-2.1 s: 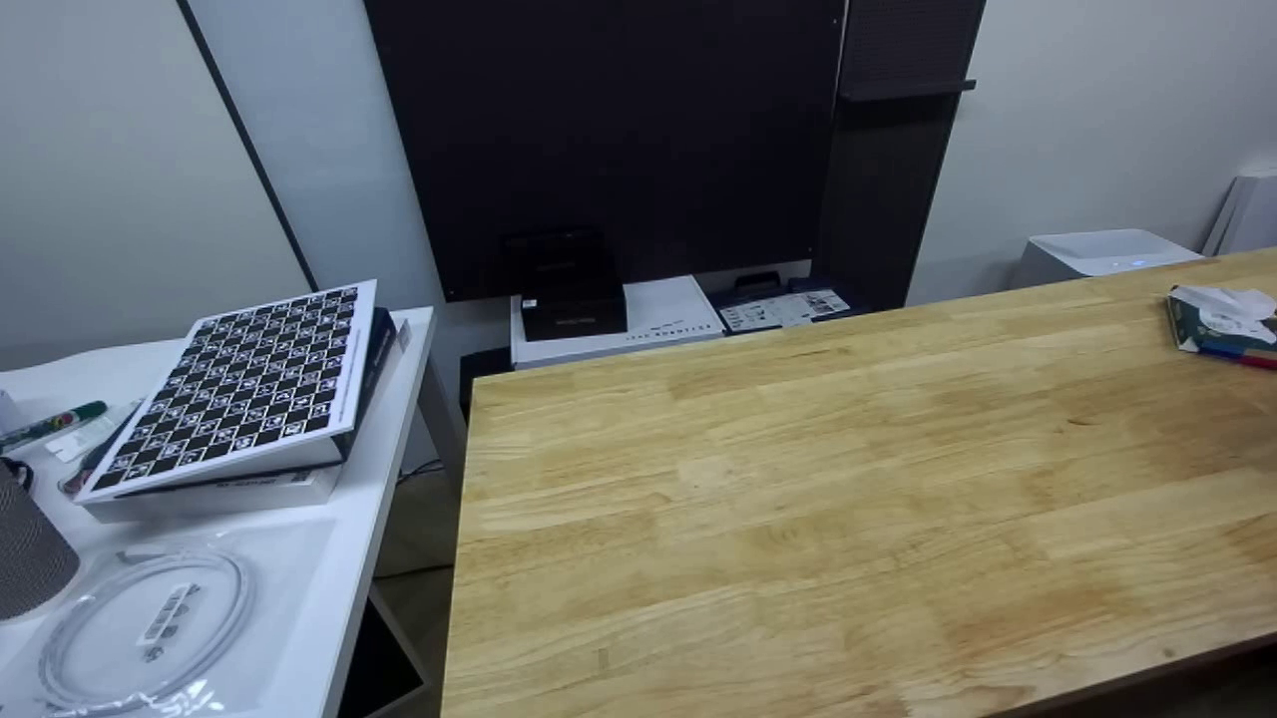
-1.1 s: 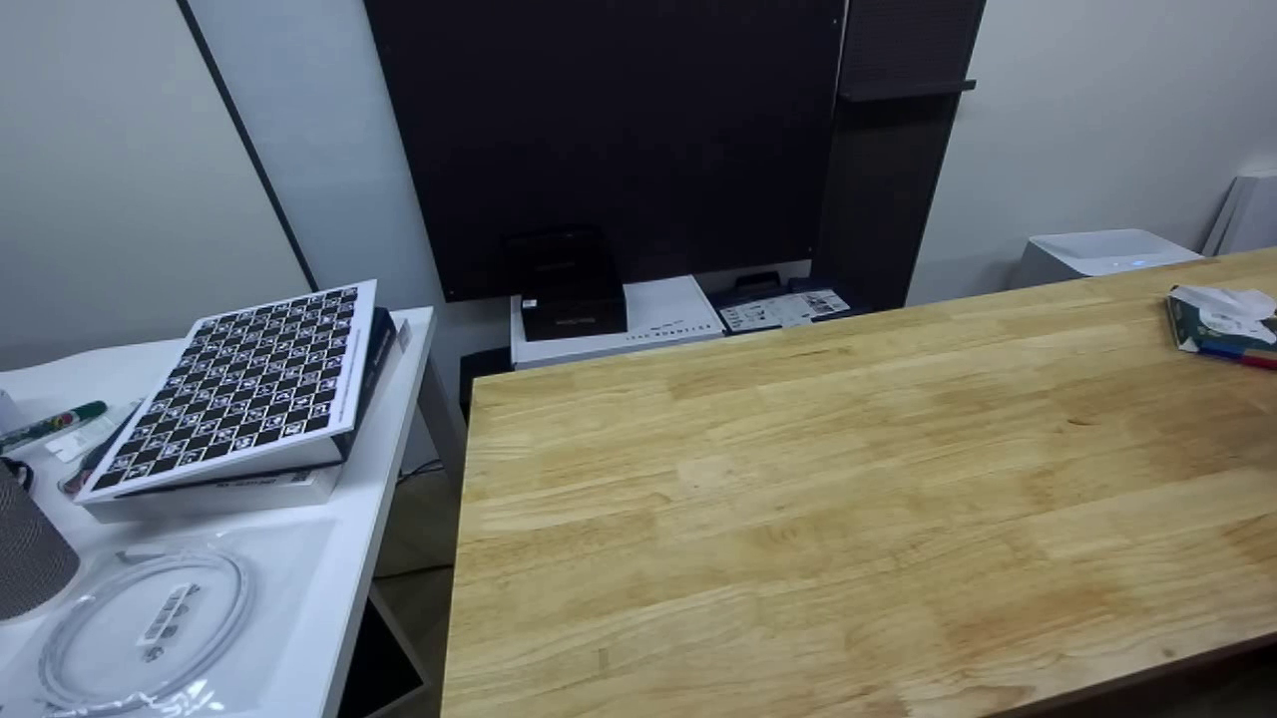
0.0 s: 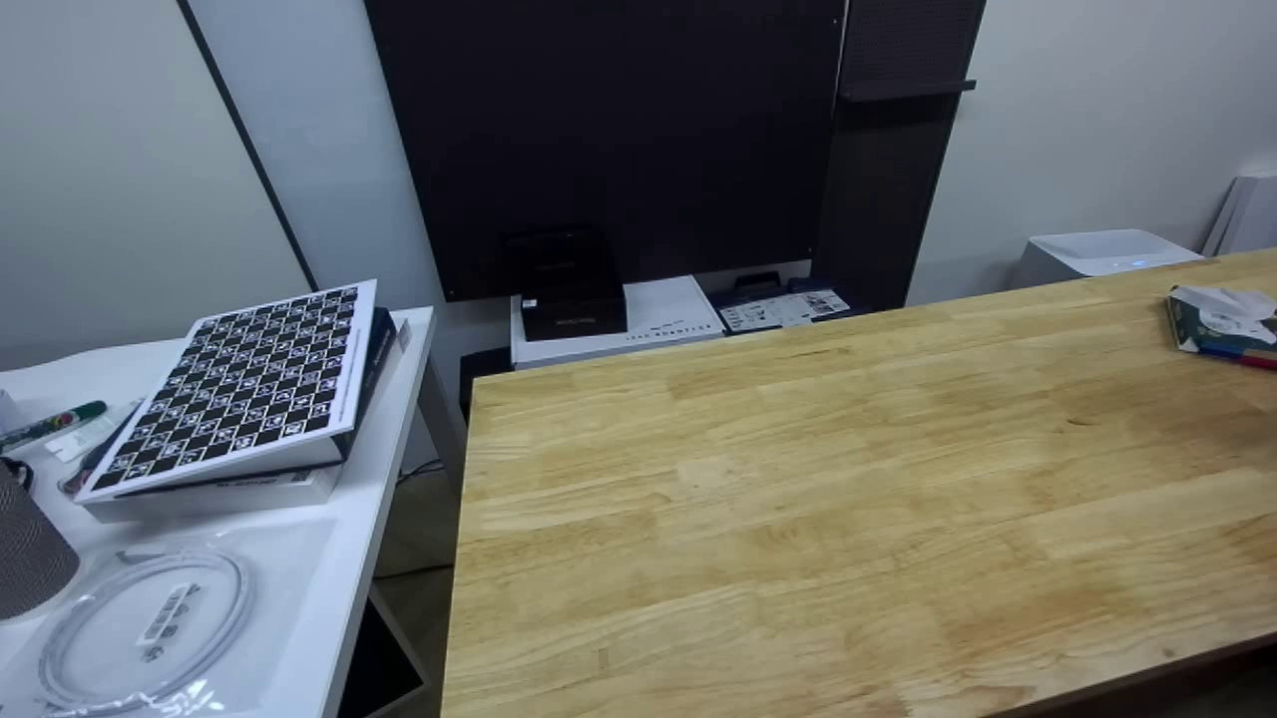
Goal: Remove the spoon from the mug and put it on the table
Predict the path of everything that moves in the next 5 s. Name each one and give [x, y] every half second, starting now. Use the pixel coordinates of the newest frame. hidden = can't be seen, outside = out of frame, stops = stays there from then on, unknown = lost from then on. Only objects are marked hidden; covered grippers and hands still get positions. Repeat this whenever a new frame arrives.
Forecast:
metal spoon: hidden hidden hidden hidden hidden hidden [1261, 361] [1260, 407] [1254, 440] [1241, 453] [1229, 465]

